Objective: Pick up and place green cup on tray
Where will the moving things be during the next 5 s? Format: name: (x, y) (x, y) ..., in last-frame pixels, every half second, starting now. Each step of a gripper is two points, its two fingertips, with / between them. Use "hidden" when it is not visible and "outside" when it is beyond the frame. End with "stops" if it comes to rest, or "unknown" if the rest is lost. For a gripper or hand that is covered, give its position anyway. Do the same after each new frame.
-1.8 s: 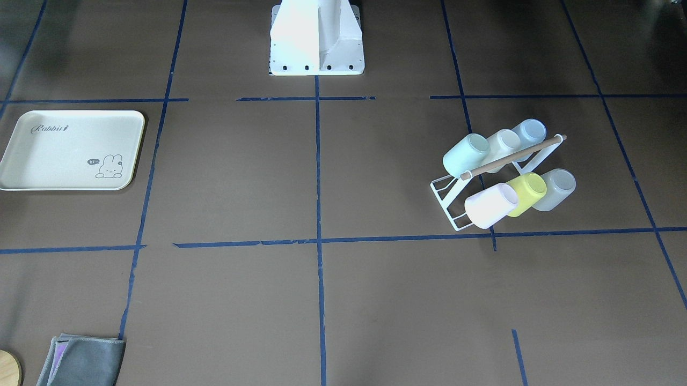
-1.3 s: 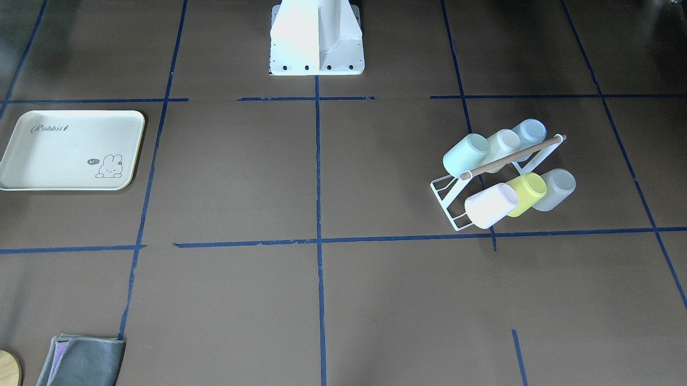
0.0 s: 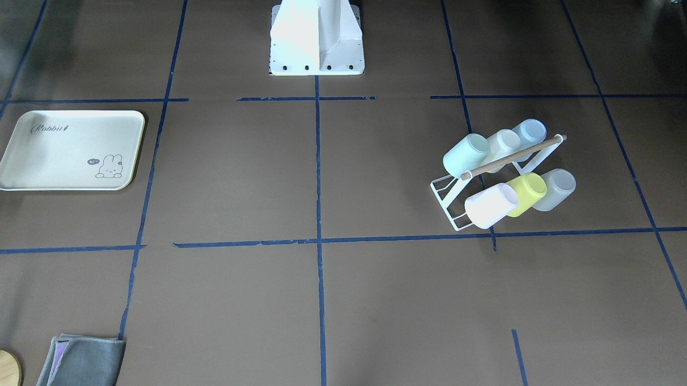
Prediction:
white rabbit tray: (72, 150) (72, 150) (72, 150) (72, 150) (72, 150) (72, 150) (72, 150) (81, 149) (123, 148) (207, 148) (275, 148)
robot's right gripper: outside (1, 140)/outside (10, 144)/outside (20, 149)/outside (20, 150)/outside (20, 150)/outside (17, 152)/outside (10, 154)/(8, 155) (44, 153)/(42, 154) (135, 154)/(133, 155) (232, 147)/(230, 148)

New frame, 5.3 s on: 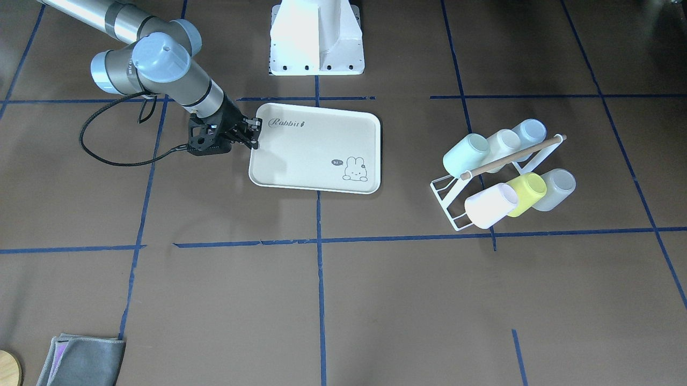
robot's left gripper: outside outside outside (681, 112)/(637, 95) (603, 107)/(558, 83) (520, 111)/(483, 87) (478, 113)/(455, 96) (448, 111)/(447, 100) (442, 128)/(456, 116) (444, 142)/(465, 128) (443, 149)/(466, 134)
robot's right gripper: (255, 147)/(253, 147) (258, 149)/(256, 149) (253, 154)/(241, 155) (207, 157)/(174, 158) (143, 157)/(108, 158) (125, 158)/(90, 159) (111, 160)/(74, 161) (46, 157)/(4, 161) outside outside outside

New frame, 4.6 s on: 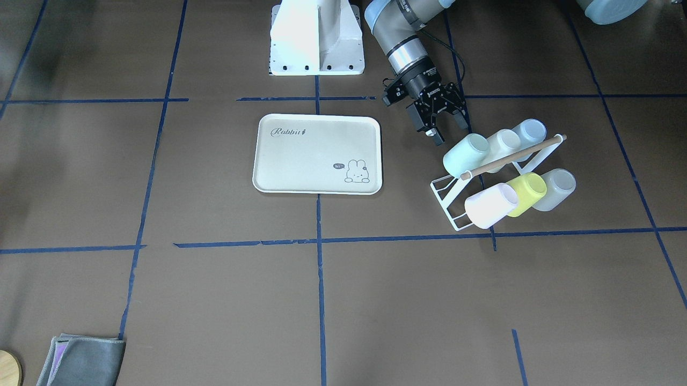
mint green cup: (466, 155) (466, 155) (466, 155) (466, 155) (467, 155) (470, 153) (473, 151) (475, 149) (472, 130) (469, 110) (437, 111)
robot's left gripper: (443, 144)/(466, 129) (443, 151)/(467, 136) (446, 159)/(469, 144) (449, 170)/(471, 155) (454, 173)/(475, 158) (457, 173)/(477, 159) (459, 174)/(478, 161) (467, 169)/(482, 158) (487, 144)/(501, 136) (477, 120)/(479, 118) (430, 111)/(411, 114)

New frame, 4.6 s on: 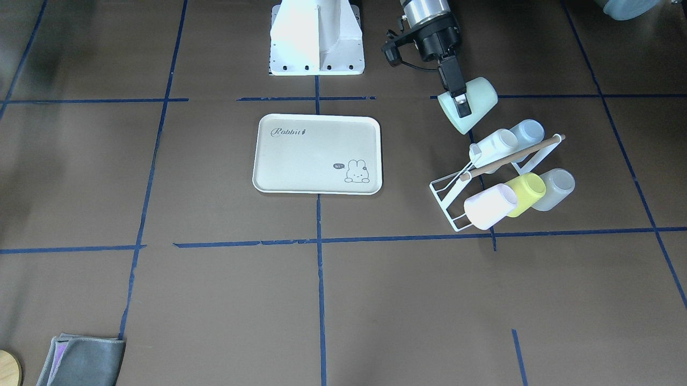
mint green cup: (468, 105) (425, 114) (383, 122) (340, 131) (336, 136) (335, 140) (334, 144) (325, 142) (320, 142) stops
robot's left gripper: (467, 117)/(463, 117) (414, 113)/(390, 115) (370, 134)/(342, 129) (349, 144)/(323, 138) (345, 151)/(319, 143) (346, 156)/(321, 149) (345, 156)/(320, 149) (335, 153)/(310, 146) (330, 153)/(306, 146) stops

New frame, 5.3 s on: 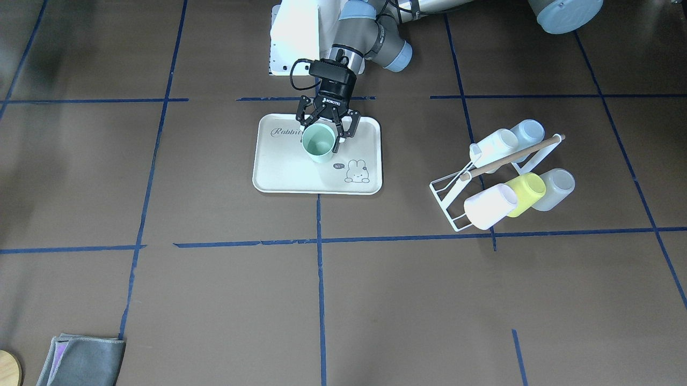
robot's left gripper: (333, 153)/(304, 144) (333, 153)/(305, 144) (336, 154)/(306, 145) (334, 146)/(300, 134) (327, 128)/(290, 114) (328, 106)/(287, 90) (375, 125)/(327, 114) (422, 151)/(368, 148) (467, 183)/(412, 178) (551, 193)/(494, 185) (649, 157)/(598, 151)

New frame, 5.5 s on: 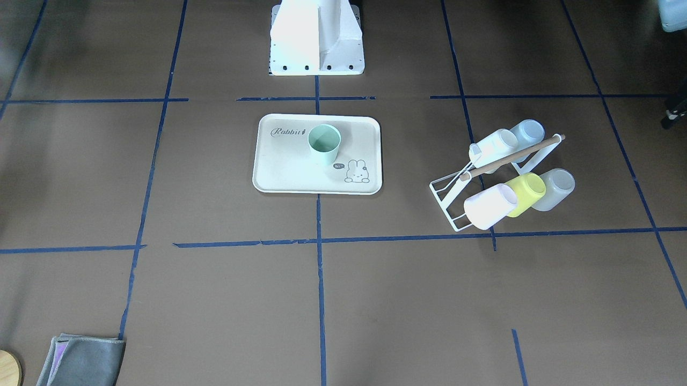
robot's left gripper: outside/(664, 126) outside/(681, 111) outside outside outside outside outside outside outside outside outside

